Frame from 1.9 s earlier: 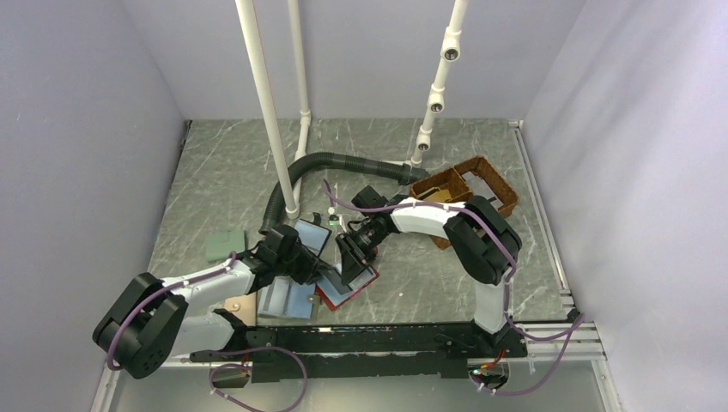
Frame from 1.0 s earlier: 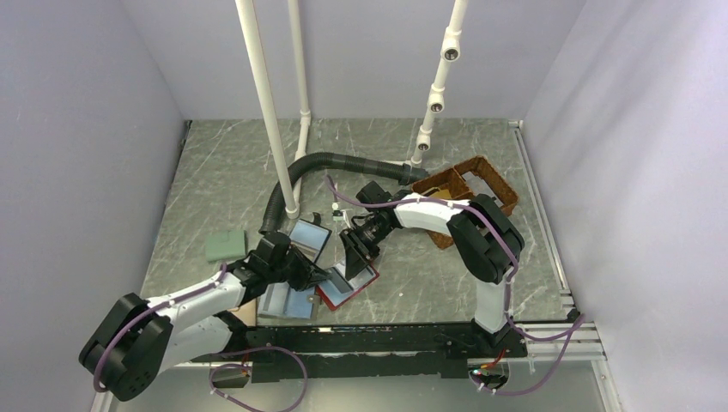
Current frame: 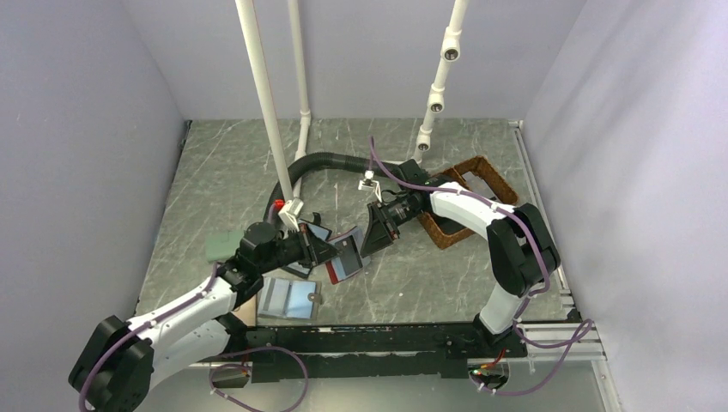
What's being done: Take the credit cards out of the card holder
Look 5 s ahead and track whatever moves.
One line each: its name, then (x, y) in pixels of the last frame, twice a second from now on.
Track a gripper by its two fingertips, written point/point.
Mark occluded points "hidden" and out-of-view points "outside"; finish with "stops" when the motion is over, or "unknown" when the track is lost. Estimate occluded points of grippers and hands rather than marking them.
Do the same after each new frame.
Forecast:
red card holder: (347, 255) (349, 253) (357, 250) (345, 257) (329, 263) (328, 265) (330, 265) (331, 265) (331, 265) (332, 265) (339, 258)
black credit card: (347, 255) (351, 253) (356, 252) (360, 250) (371, 251) (403, 235) (434, 215) (455, 204) (457, 208) (455, 215) (454, 221)
robot's right gripper: (361, 255)/(360, 252) (364, 250)/(364, 247) (363, 250)/(363, 250) (365, 250)/(365, 250) (377, 252)/(377, 252) (410, 235)/(410, 235) (445, 214)/(445, 214) (461, 208)/(461, 208) (461, 211)/(461, 211) (468, 209)/(475, 206) (437, 220)/(442, 214)

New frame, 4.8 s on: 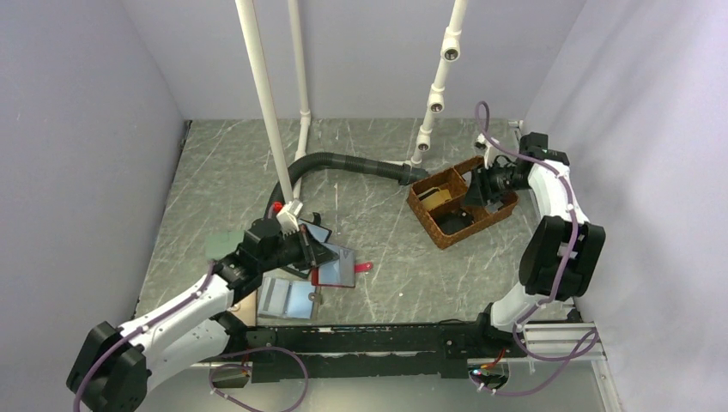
red card holder: (333, 265) (350, 243) (353, 261) (346, 275) stops
silver credit card: (345, 266) (359, 245) (364, 257) (356, 267) (356, 267) (356, 267) (356, 267) (356, 267) (355, 268) stops
robot's left gripper: (337, 255)/(337, 255) (358, 234)/(358, 234) (339, 266)/(339, 266) (320, 280)/(323, 278) (292, 270)/(316, 255) (289, 267)/(308, 254) (323, 271)/(338, 261) (332, 275)/(343, 265) (335, 276)/(345, 266) (339, 276)/(347, 266) (343, 273)/(343, 273)
robot's right gripper: (460, 203)/(467, 199) (422, 232)/(425, 225) (412, 241)/(414, 233) (401, 249)/(401, 241) (396, 254)/(396, 244) (390, 256)/(390, 247) (368, 264)/(370, 259) (359, 269)/(365, 266) (359, 270)/(365, 268) (358, 273)/(360, 272) (360, 274)/(362, 273)

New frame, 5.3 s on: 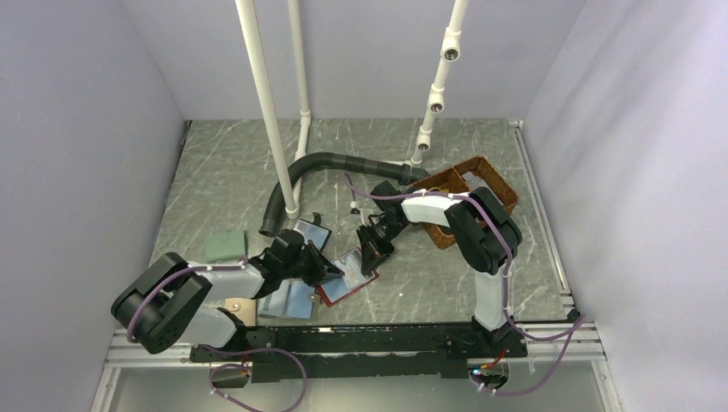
silver credit card: (349, 270) (339, 277) (331, 278) (340, 262) (357, 247) (366, 242) (371, 239) (379, 241) (416, 221) (471, 187) (489, 180)
robot's left gripper: (342, 273)/(342, 273) (332, 277)/(332, 277) (324, 278)/(324, 278) (331, 265)/(331, 265) (348, 246)/(348, 246) (359, 242)/(359, 242) (363, 240)/(363, 240) (353, 236)/(363, 234) (315, 238)/(336, 231) (302, 246)/(325, 241) (306, 253)/(330, 249)
robot's right gripper: (363, 274)/(364, 273) (364, 274)/(364, 273) (363, 272)/(367, 270) (365, 263)/(365, 254) (373, 247)/(372, 240) (375, 241)/(374, 236) (375, 239)/(374, 236) (381, 239)/(381, 239) (417, 222)/(417, 222) (480, 181)/(480, 181) (498, 178)/(498, 178)

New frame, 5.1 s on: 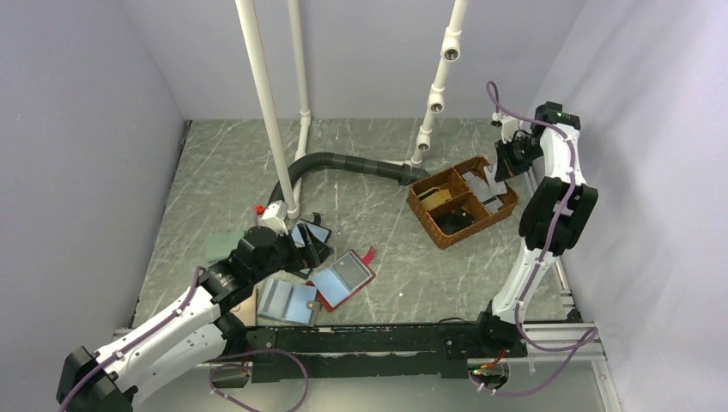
silver credit card: (494, 179) (482, 187) (480, 189) hidden hidden hidden (480, 189) stops
robot's left gripper: (307, 252)/(331, 248) (310, 248)/(333, 243) (314, 253)/(336, 245) (324, 264)/(345, 253) (338, 269)/(351, 261) (334, 278)/(347, 268) stops
robot's right gripper: (496, 180)/(496, 180) (495, 183)/(507, 180) (458, 206)/(468, 194) (412, 250)/(412, 236) (384, 255)/(387, 248) (363, 265)/(367, 262) (359, 272)/(364, 270) (355, 276)/(358, 275) (354, 273)/(358, 271) (357, 270)/(361, 266) (353, 277)/(354, 276)

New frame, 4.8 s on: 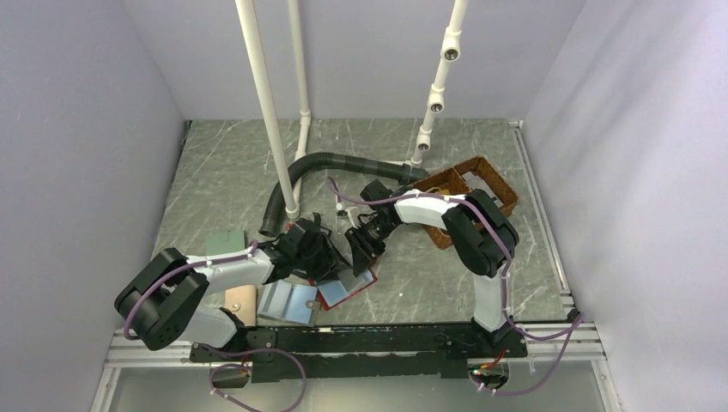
red card holder: (344, 281) (344, 282) (345, 282) (345, 284) (346, 287) (347, 286) (348, 286) (350, 278) (353, 269) (351, 274) (350, 275)
robot's left gripper: (339, 277)/(350, 266) (338, 277)/(352, 263) (339, 278)/(353, 264) (335, 279)/(346, 263) (334, 273)/(344, 256) (330, 278)/(338, 266) (329, 278)/(333, 273) (337, 263)/(337, 263) (343, 257)/(343, 257) (343, 264)/(349, 260) (340, 272)/(349, 266)
robot's right gripper: (354, 275)/(358, 272) (353, 276)/(354, 275) (349, 279)/(352, 278) (345, 278)/(347, 277) (341, 279)/(342, 280) (344, 283)/(346, 283) (348, 284)/(350, 283) (357, 264)/(358, 263) (359, 254)/(361, 252) (360, 259)/(363, 257) (364, 264)/(371, 262)

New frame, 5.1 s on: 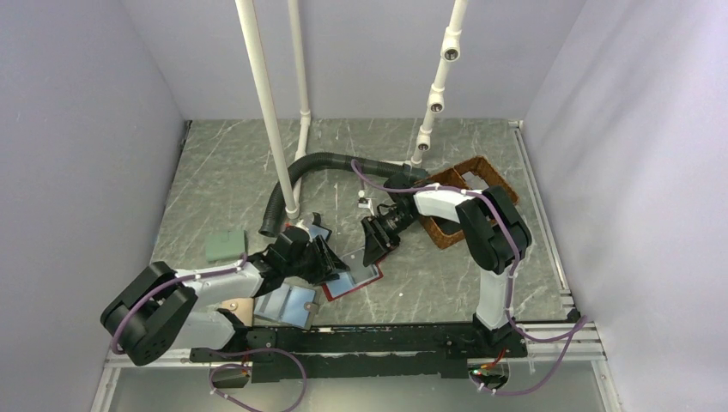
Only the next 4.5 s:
robot's right gripper: (364, 265)/(371, 262) (360, 269)/(367, 267) (363, 263)/(370, 259) (359, 269)/(366, 267) (354, 271)/(359, 270) (345, 270)/(348, 271) (340, 274)/(343, 276) (336, 274)/(339, 277) (340, 276)/(345, 278) (349, 269)/(353, 267)

